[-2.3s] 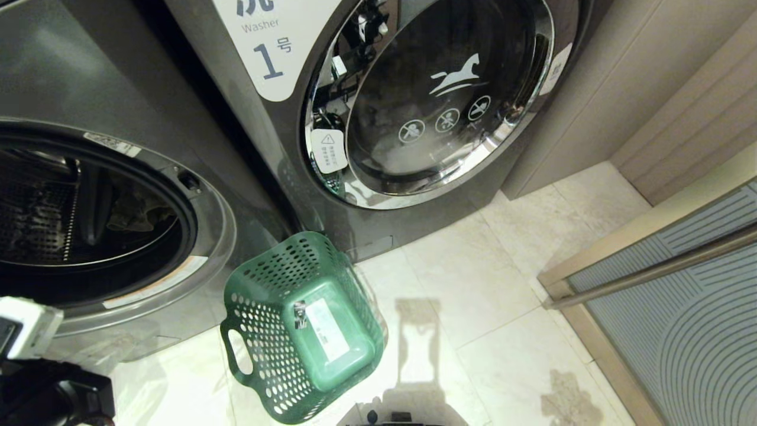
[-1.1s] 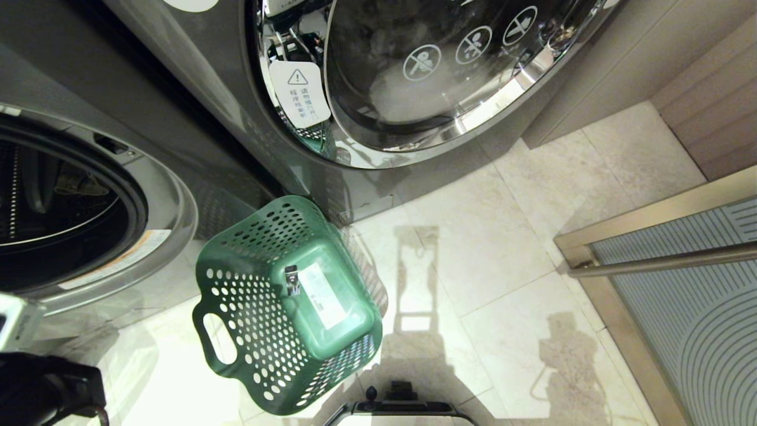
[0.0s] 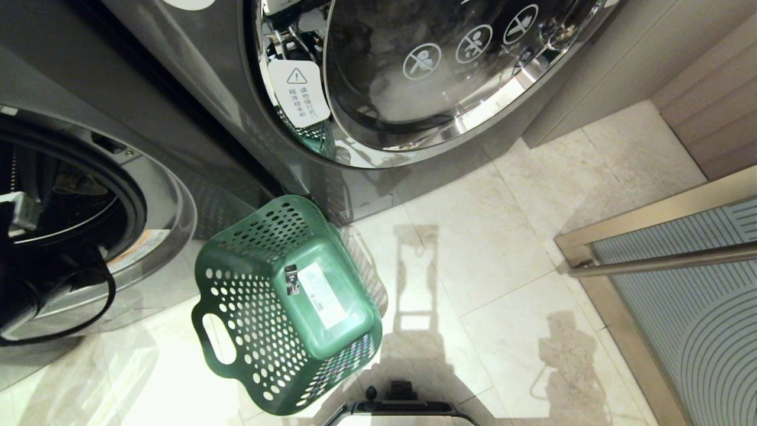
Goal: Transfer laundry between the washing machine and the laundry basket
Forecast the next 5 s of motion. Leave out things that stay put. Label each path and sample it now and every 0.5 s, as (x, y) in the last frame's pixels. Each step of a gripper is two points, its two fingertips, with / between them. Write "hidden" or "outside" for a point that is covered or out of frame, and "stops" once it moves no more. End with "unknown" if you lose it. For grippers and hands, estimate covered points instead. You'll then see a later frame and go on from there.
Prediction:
robot's left gripper: (96, 253)/(98, 253) (61, 232)/(63, 232) (69, 219)/(71, 219) (73, 205)/(75, 204) (69, 186)/(71, 186) (83, 184)/(85, 184) (83, 176)/(85, 176) (81, 183)/(84, 183) (68, 179)/(105, 173) (66, 166)/(116, 159) (62, 158)/(114, 151)

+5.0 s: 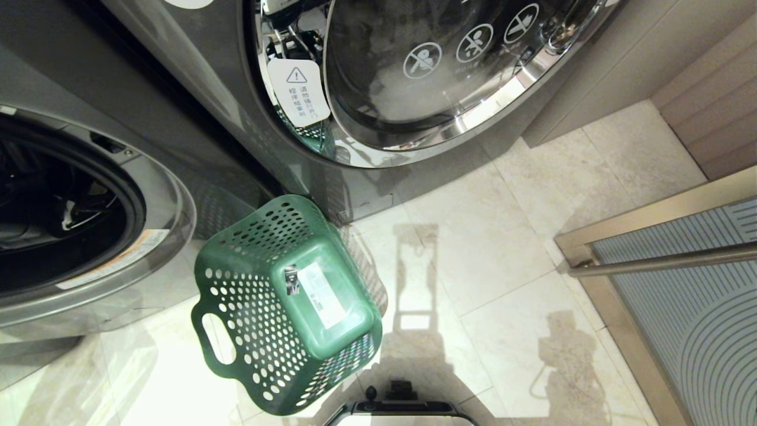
robot's left gripper: (62, 158)/(114, 151) (45, 172)/(97, 161) (36, 209)/(84, 187) (44, 201)/(91, 179) (54, 198)/(99, 178) (61, 200)/(104, 180) (57, 186)/(101, 167) (54, 173)/(99, 155) (48, 163)/(95, 147) (47, 165)/(95, 149) (43, 170)/(94, 156)

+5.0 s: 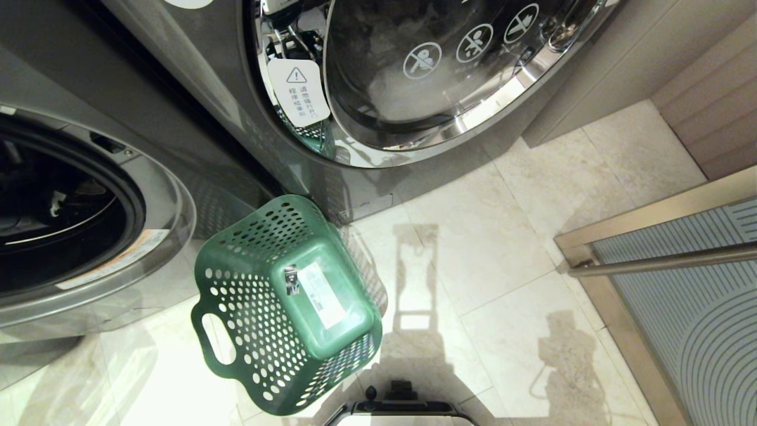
robot's left gripper: (43, 170)/(94, 156) (32, 177)/(84, 162) (26, 176)/(79, 160) (1, 175)/(57, 158) outside/(7, 168) outside outside outside outside outside outside

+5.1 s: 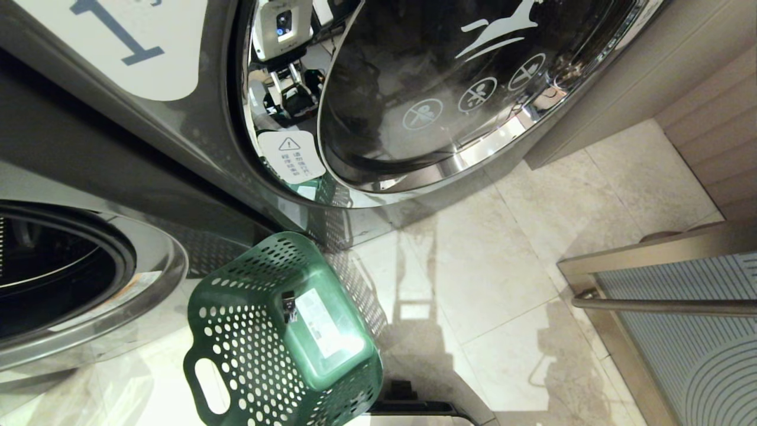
robot's left gripper: outside outside outside/(0, 317) outside/(29, 279) outside/(30, 303) outside/(25, 295) outside/(31, 278) outside/(34, 261) (8, 259)/(49, 243) (37, 242)/(79, 232) (50, 233)/(93, 224)

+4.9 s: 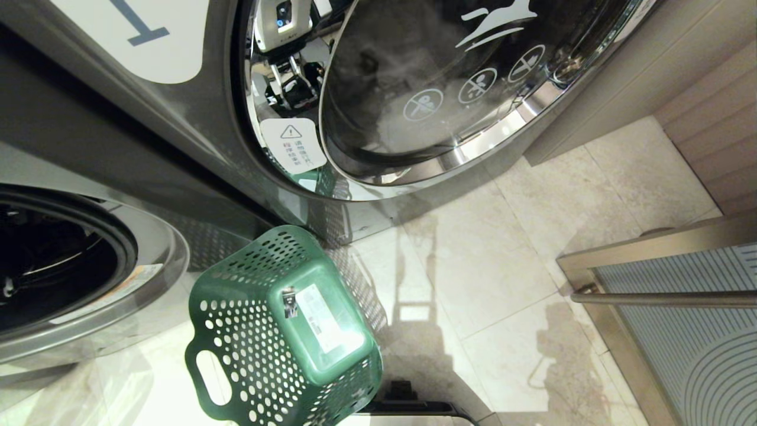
robot's left gripper: (49, 234)/(91, 225) (46, 232)/(93, 223) (45, 229)/(92, 220) (53, 220)/(99, 213) (55, 203)/(101, 198) (56, 194)/(102, 190) (56, 189)/(102, 185) (51, 186)/(98, 182) (46, 191)/(94, 186) (51, 194)/(98, 189) (53, 194)/(100, 189)

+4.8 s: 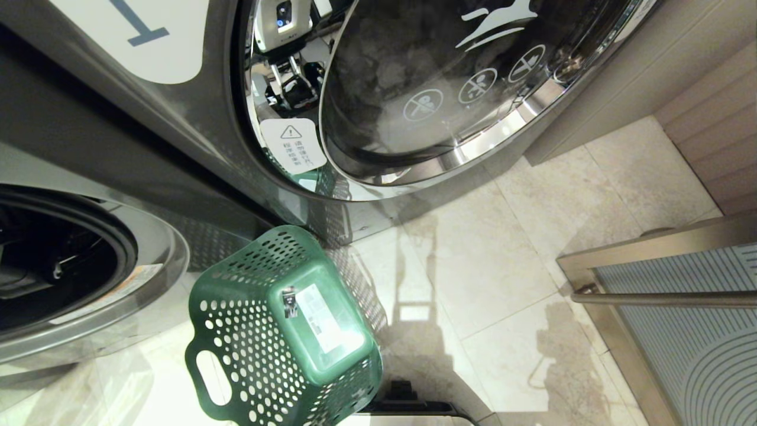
robot's left gripper: (52, 194)/(100, 189) (53, 195)/(100, 190) (51, 197)/(99, 191) (55, 197)/(102, 191) (76, 193)/(83, 192) (78, 193)/(81, 193) (67, 195)/(70, 194) (24, 200)/(28, 199) outside outside outside

